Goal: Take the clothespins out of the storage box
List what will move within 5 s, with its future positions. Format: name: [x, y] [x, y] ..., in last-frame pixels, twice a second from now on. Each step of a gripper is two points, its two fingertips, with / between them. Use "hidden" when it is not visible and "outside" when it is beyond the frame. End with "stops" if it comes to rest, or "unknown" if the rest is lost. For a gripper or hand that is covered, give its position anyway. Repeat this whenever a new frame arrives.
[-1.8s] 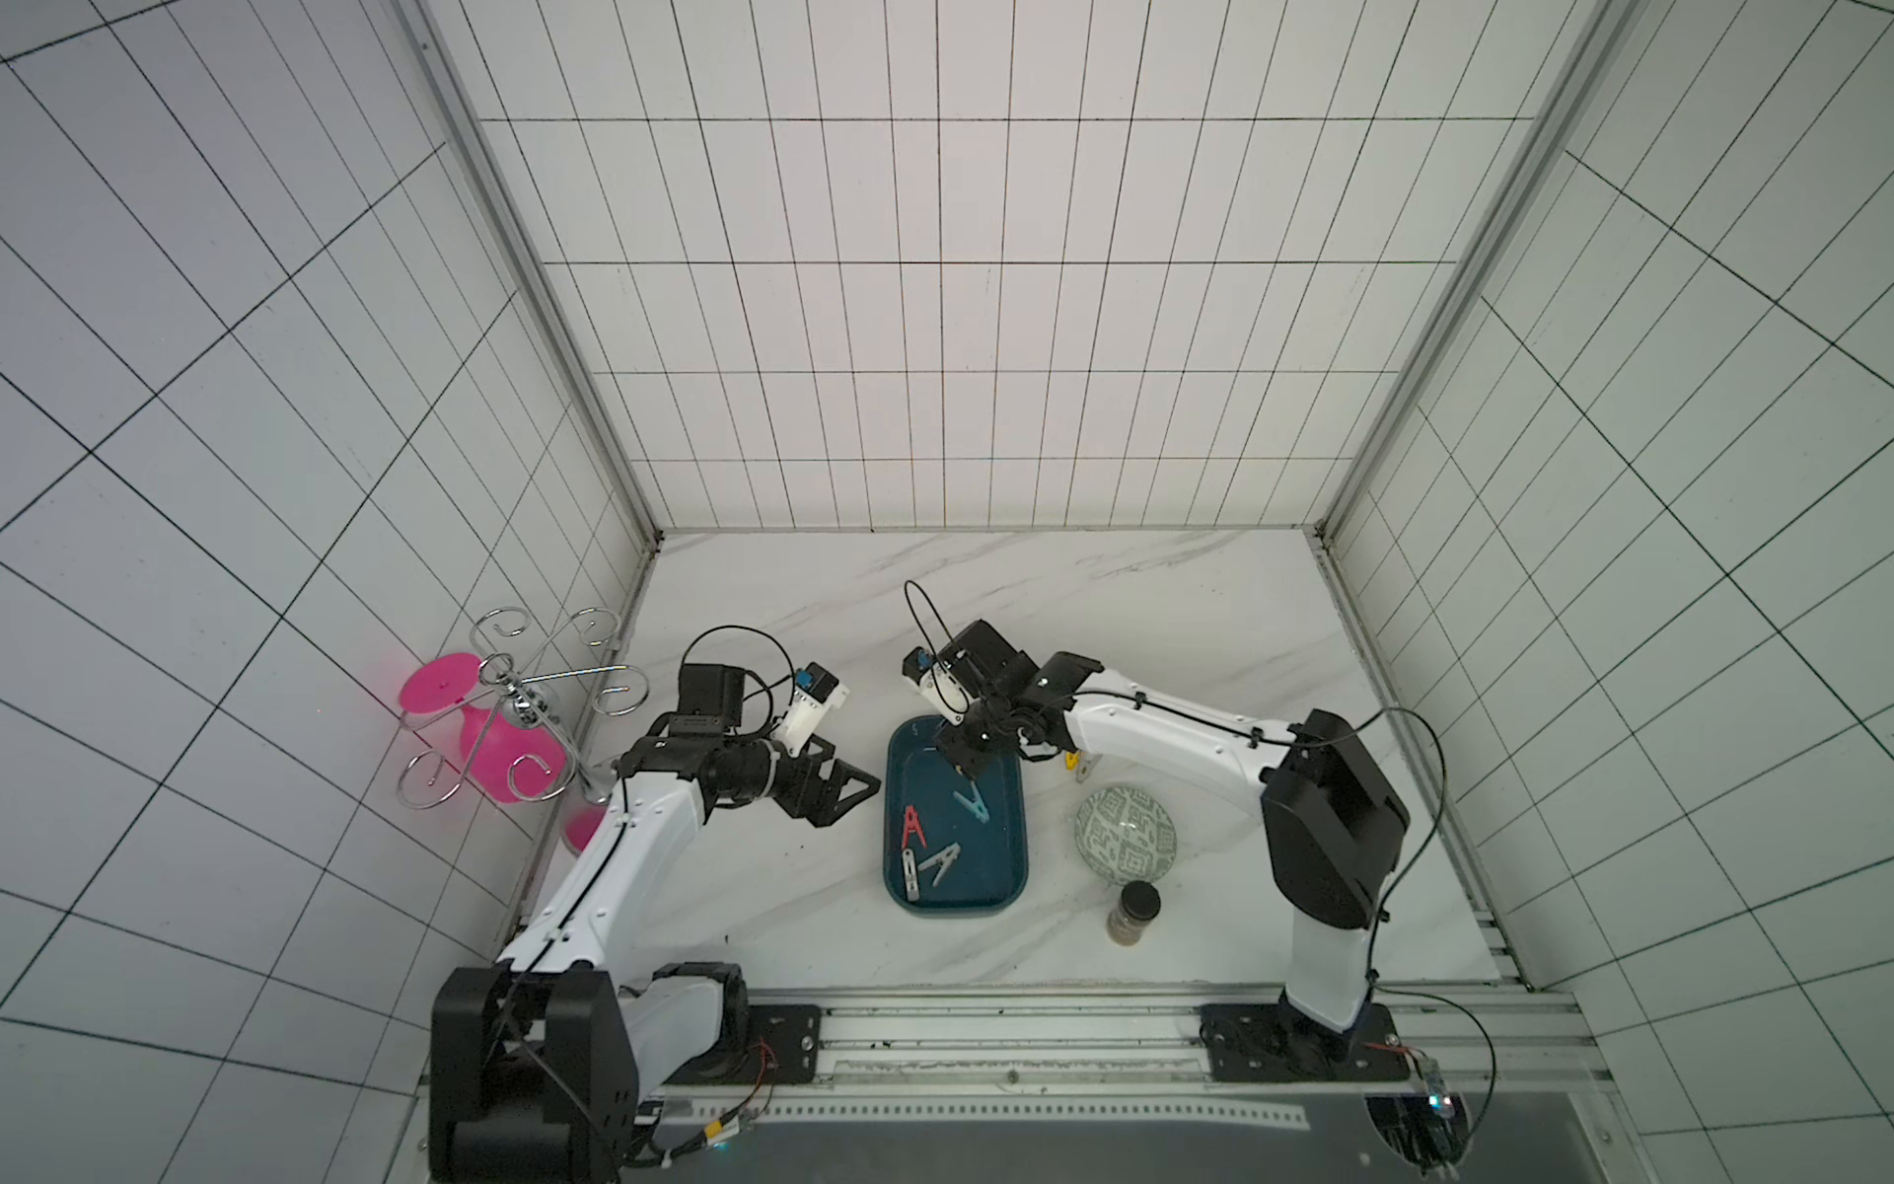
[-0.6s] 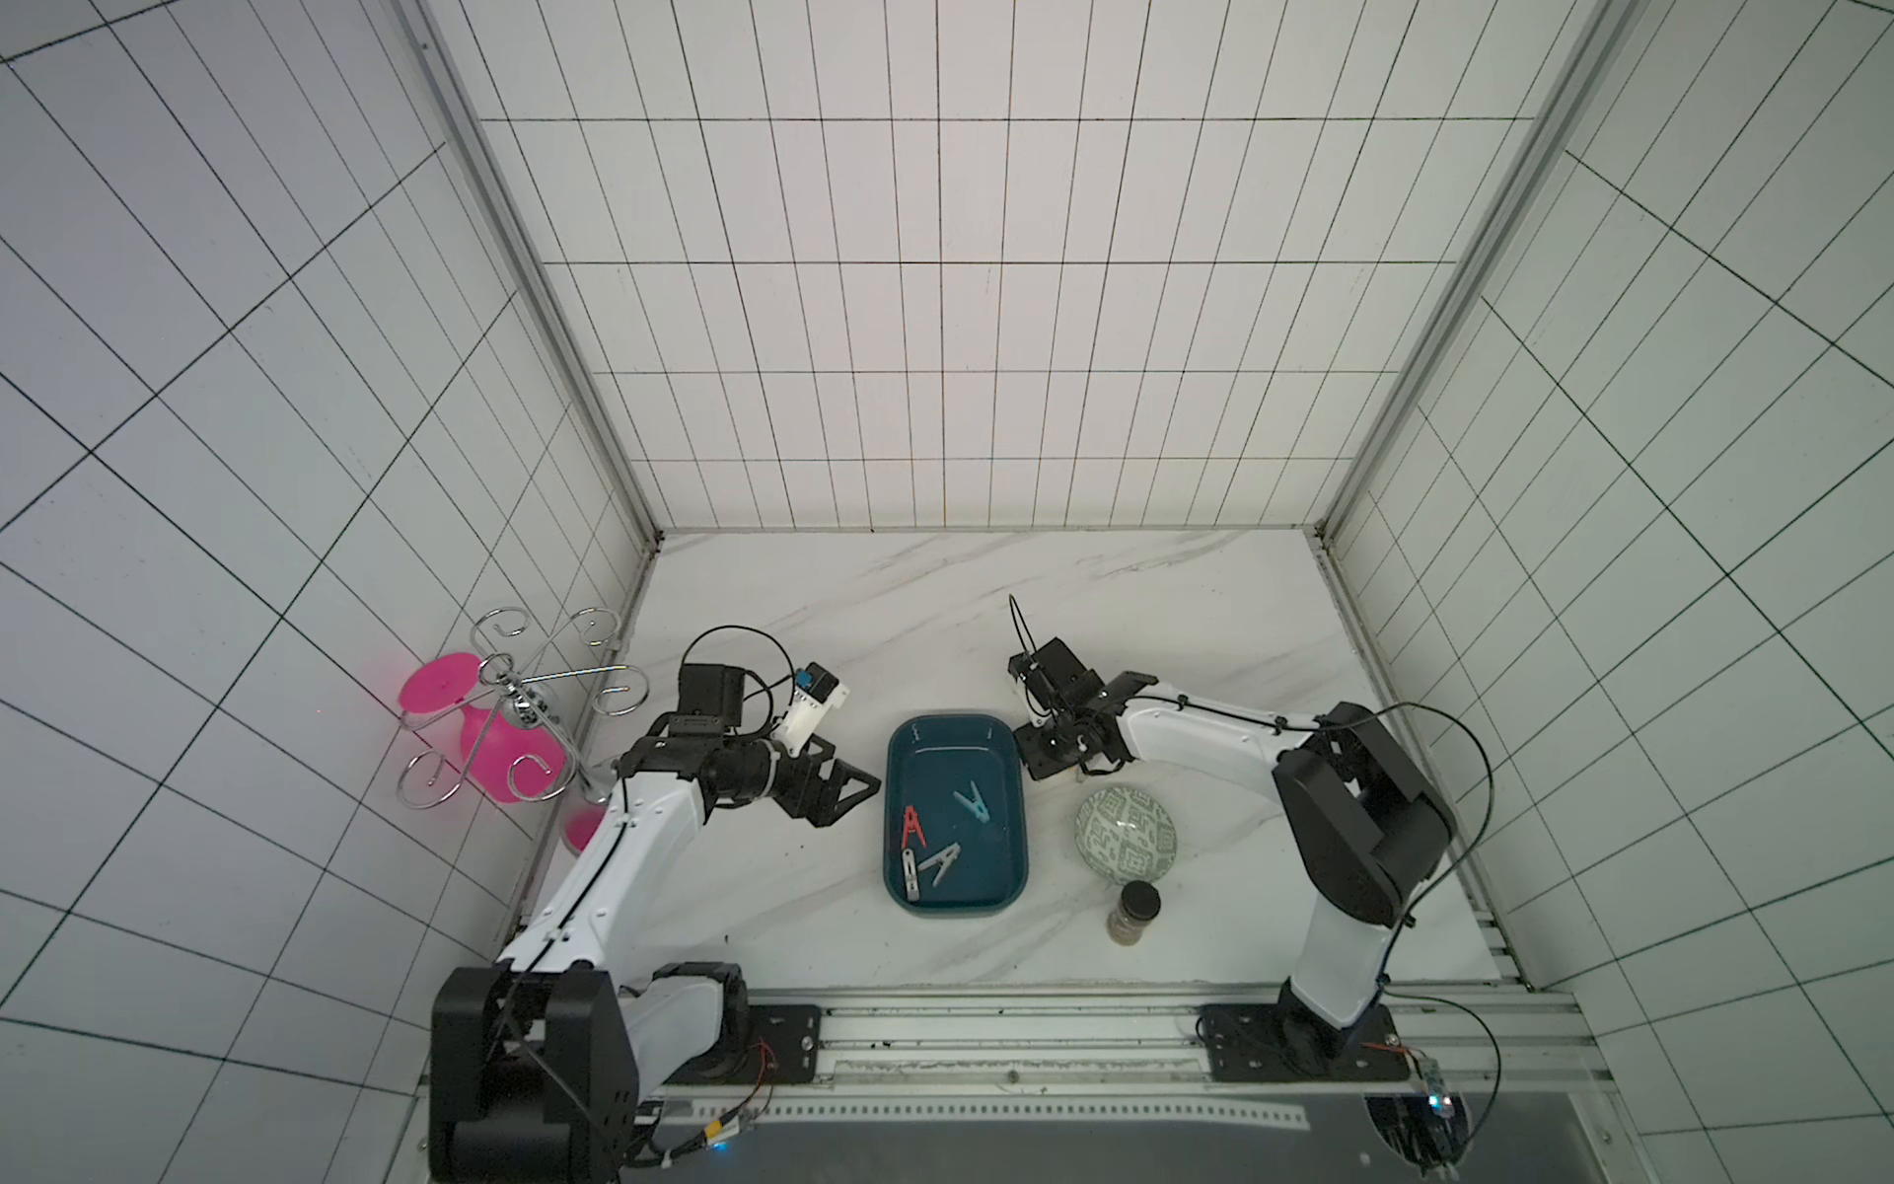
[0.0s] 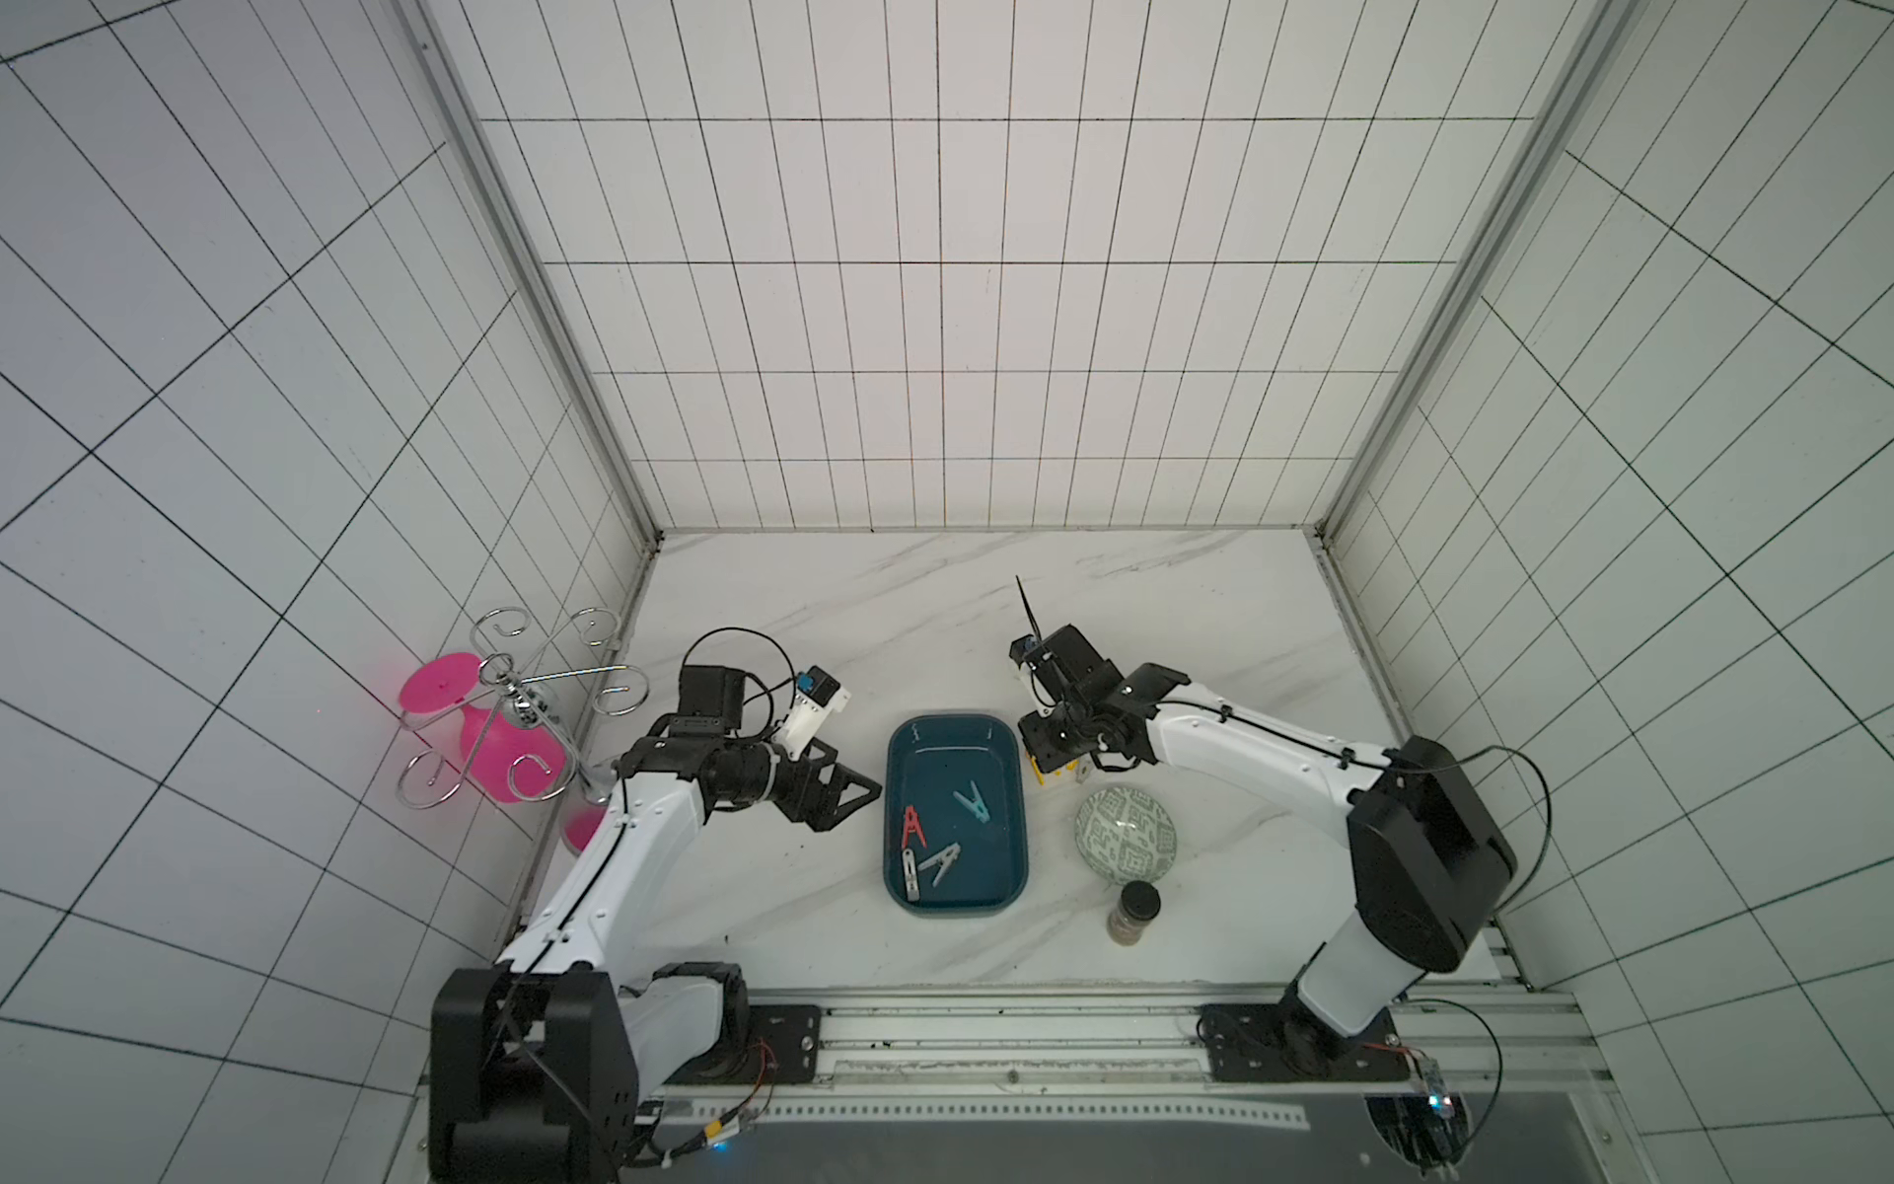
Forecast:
teal clothespin: [971, 802] [971, 802] hidden hidden hidden hidden hidden [1009, 713] hidden hidden hidden
robot's right gripper: [1026, 744]/[1046, 733] [975, 786]/[994, 768] [966, 802]/[989, 782] [968, 807]/[983, 794] [968, 777]/[979, 767] [1006, 699]/[1019, 693] [1013, 706]/[1027, 702] [1008, 703]/[1030, 697] [976, 713]/[999, 703] [933, 797]/[954, 786] [920, 829]/[938, 821]

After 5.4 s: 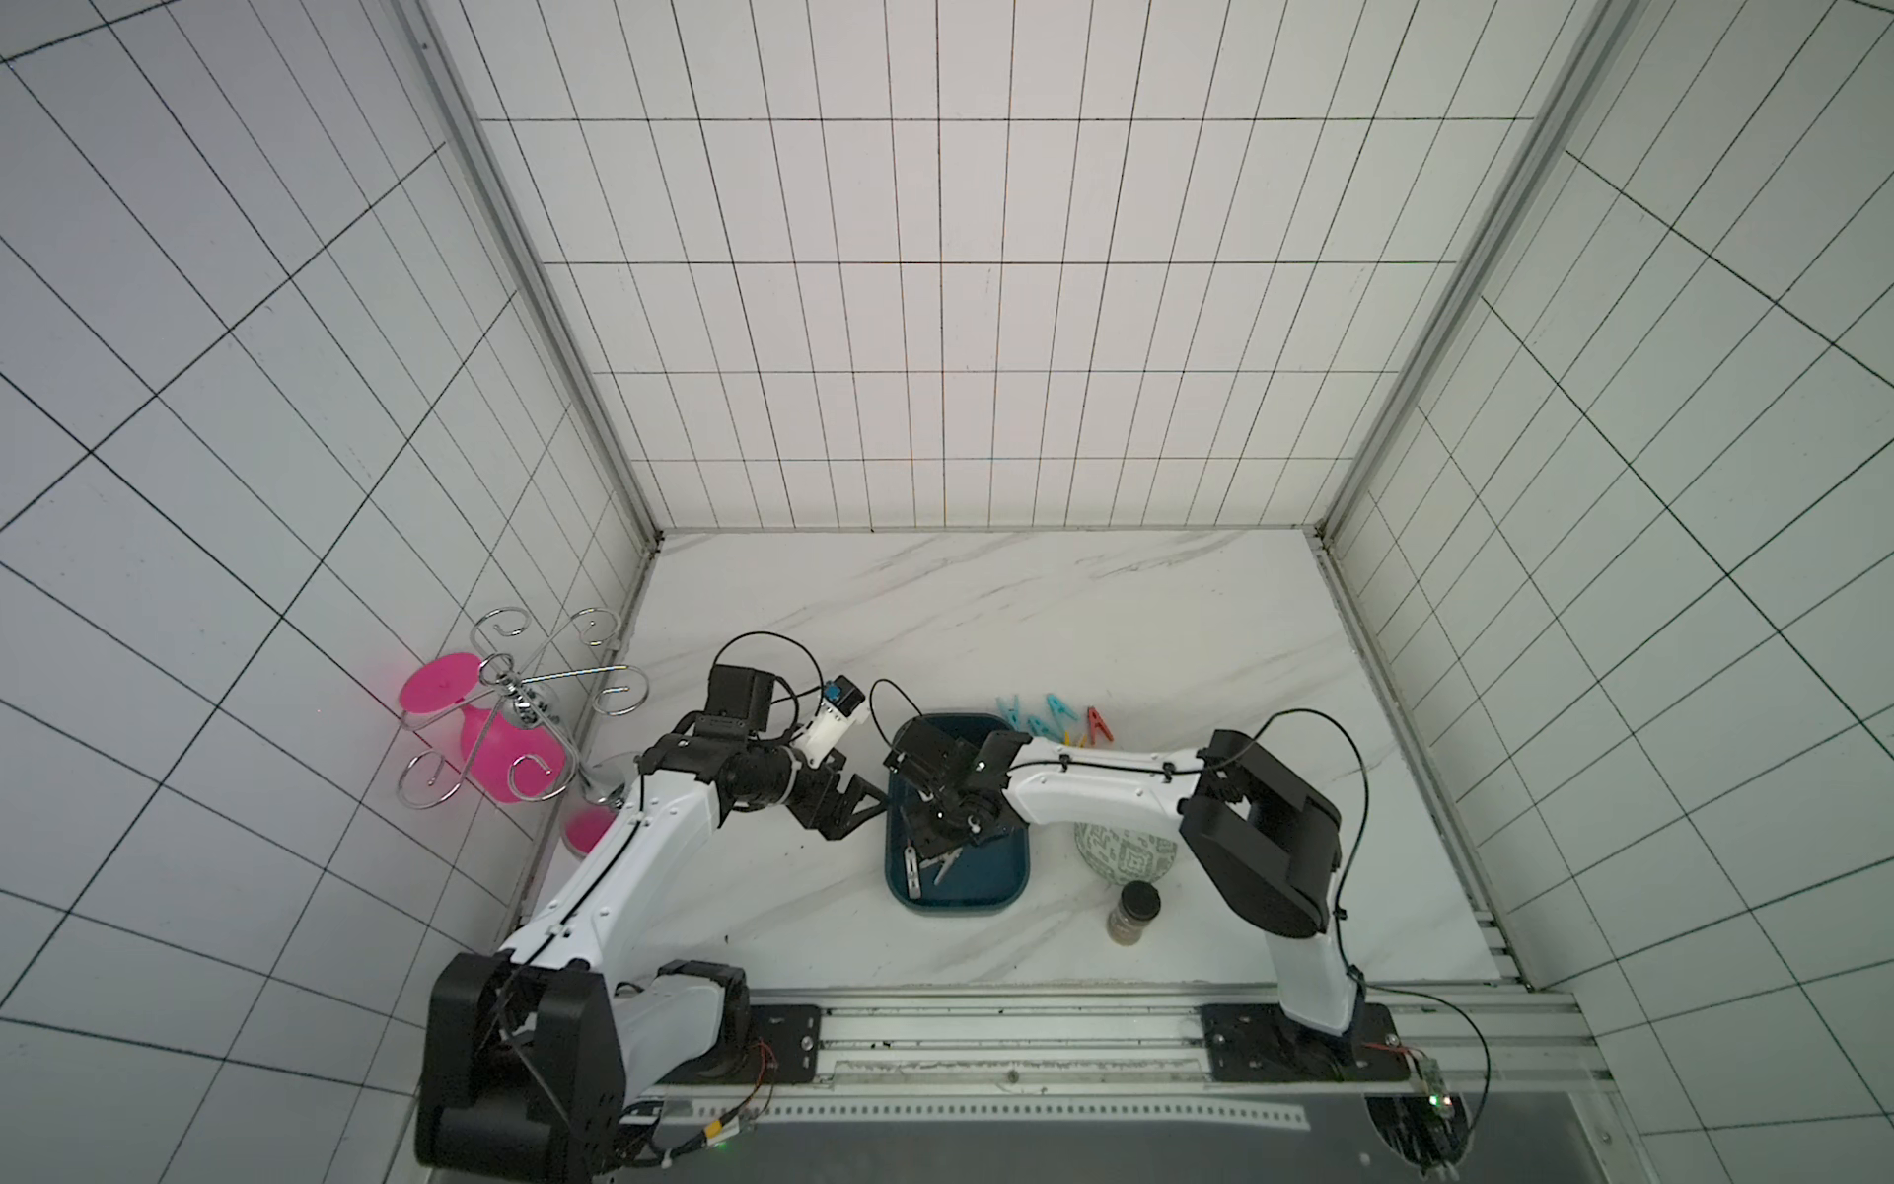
red clothespin: hidden hidden [974, 770] hidden [1157, 737] [1157, 737] hidden hidden hidden hidden hidden
gray clothespin: [912, 870] [912, 870] [912, 870] [912, 870] [912, 870] [912, 870] [912, 870] [912, 870] [912, 870] [914, 870] [969, 823]
robot's right gripper: [921, 838]/[935, 832] [942, 814]/[945, 813] [1030, 716]/[1033, 716] [1160, 718]/[1164, 719] [1156, 737]/[1165, 739] [1097, 728]/[1114, 727] [983, 779]/[997, 772] [931, 830]/[944, 823] [907, 857]/[920, 851] [901, 851]/[902, 850] [915, 796]/[916, 796]

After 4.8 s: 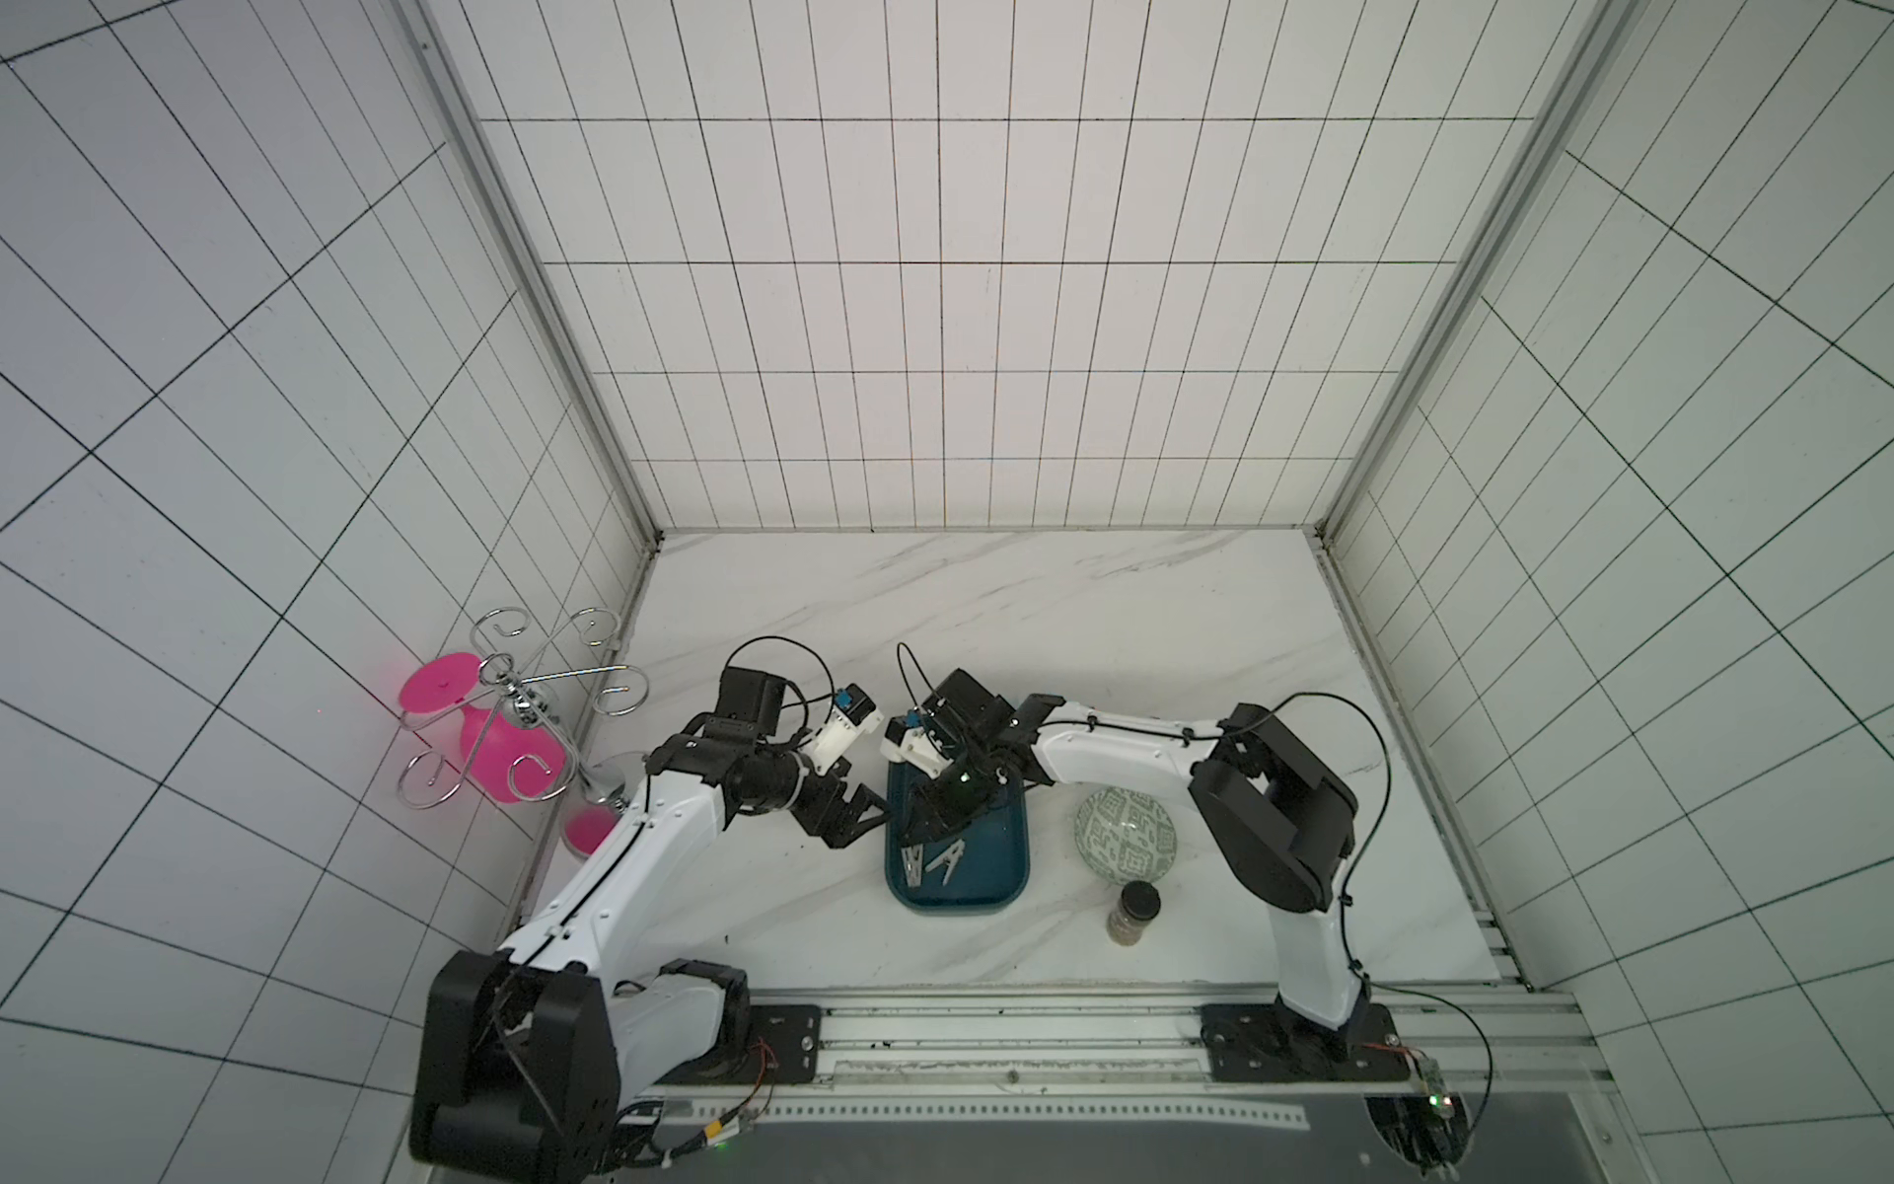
gray clothespin: [914, 861] [1031, 779] [1160, 746] [1197, 776] [1196, 778] [1195, 778] [1195, 778] [1195, 778] hidden [1195, 778] hidden
robot's left gripper: [850, 770]/[890, 813] [859, 779]/[895, 824] [860, 779]/[896, 825] [858, 778]/[895, 823] [861, 753]/[900, 802] [847, 742]/[884, 791] [845, 746]/[881, 796] [798, 730]/[848, 759] [794, 715]/[847, 734] stops
robot's right gripper: [902, 839]/[903, 839] [971, 754]/[973, 753] [1159, 722]/[1161, 722] [1195, 761]/[1200, 761] [1154, 741]/[1184, 740] [1080, 747]/[1105, 739] [1004, 769]/[1024, 751] [990, 812]/[994, 783] [967, 843]/[963, 809] [963, 855]/[958, 818] [953, 869]/[949, 844]

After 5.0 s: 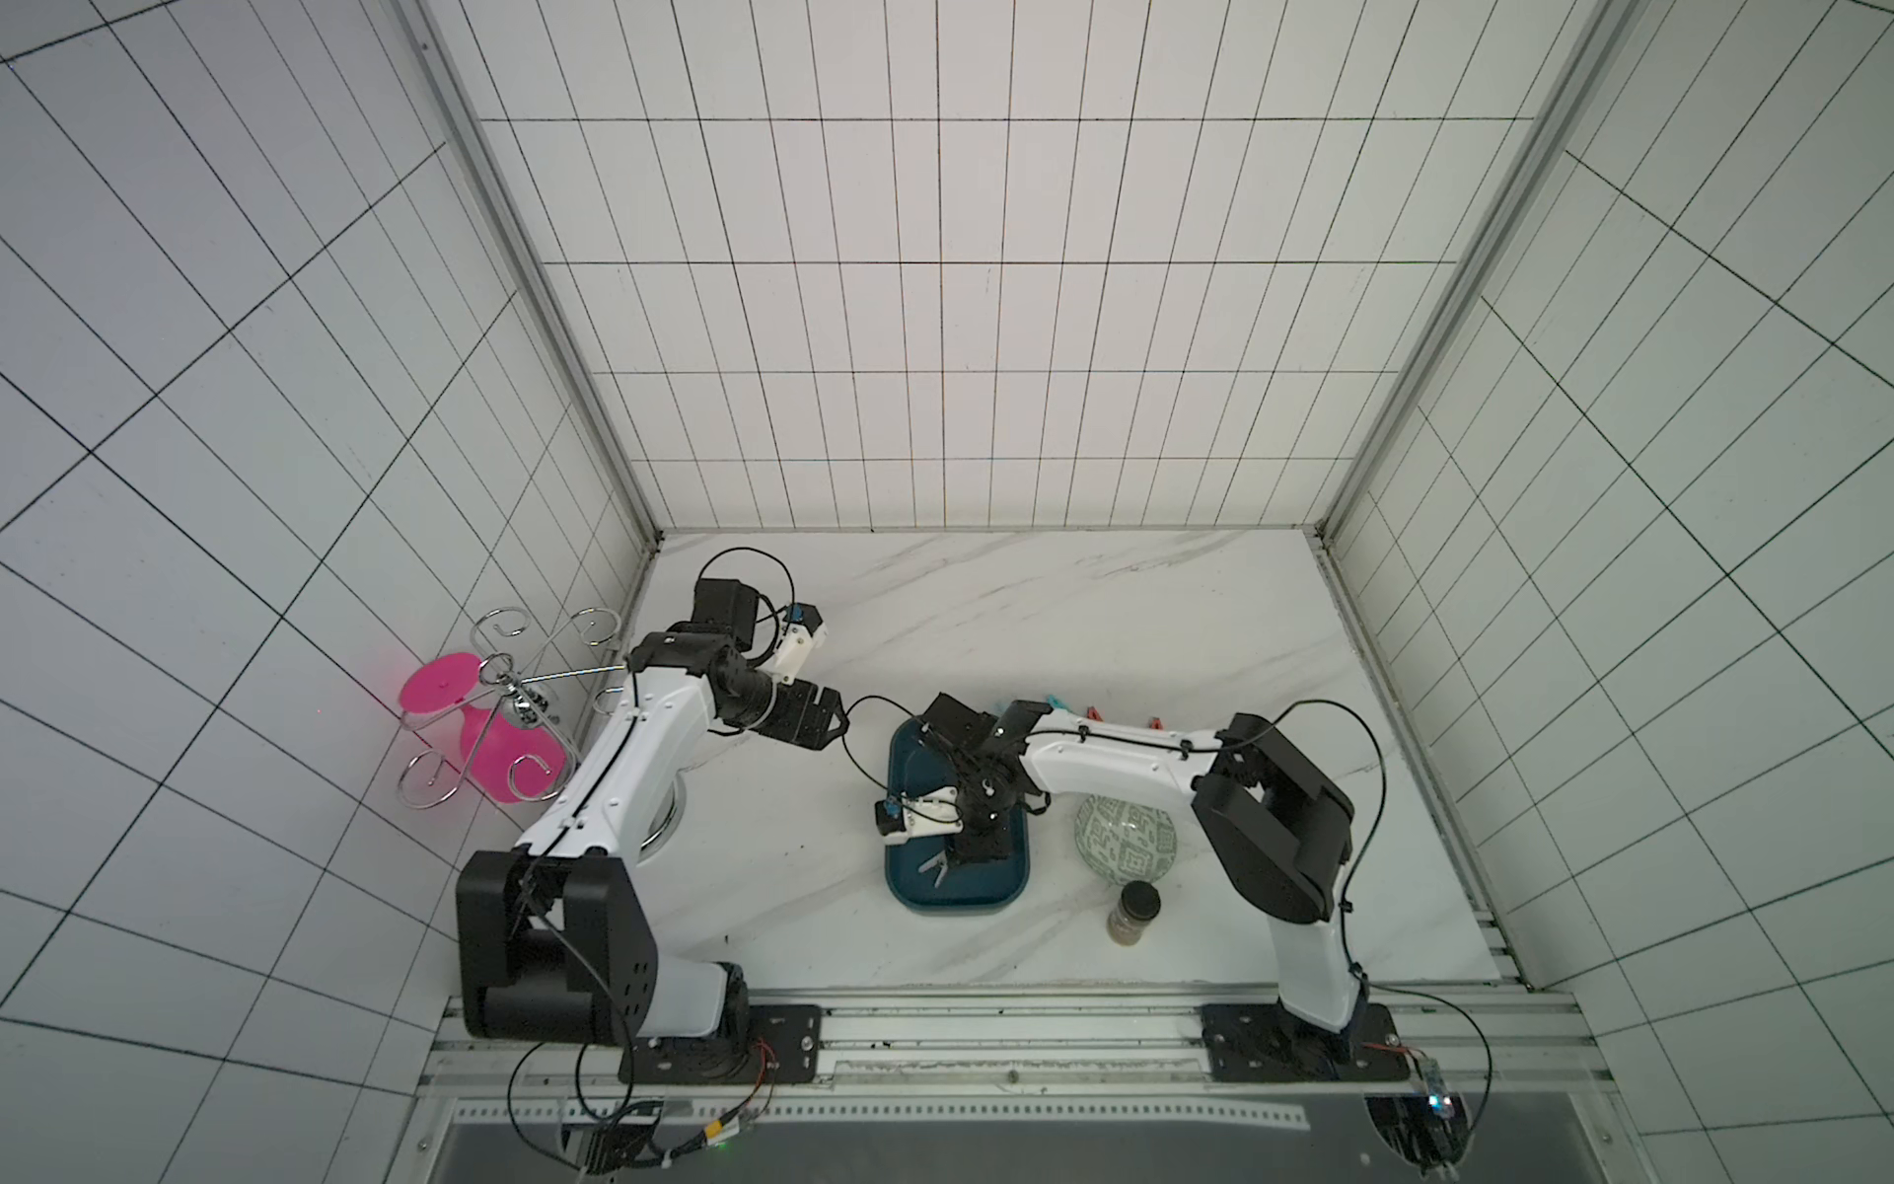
gray clothespin: [938, 864] [950, 808] [1071, 681] [1168, 718] [1190, 740] stops
robot's left gripper: [789, 713]/[844, 728] [793, 720]/[847, 734] [818, 723]/[867, 743] [830, 733]/[876, 760] [824, 718]/[874, 745] [762, 700]/[829, 717] [737, 700]/[808, 709] [733, 685]/[803, 687] [735, 678]/[806, 676] [720, 670]/[790, 660] [714, 674]/[783, 661]
robot's right gripper: [952, 868]/[949, 845] [969, 811]/[969, 800] [1082, 690]/[1088, 687] [1189, 710]/[1196, 711] [1186, 738]/[1208, 743] [1222, 673]/[1274, 687] [1243, 715]/[1315, 728] [1243, 679]/[1312, 688] stops

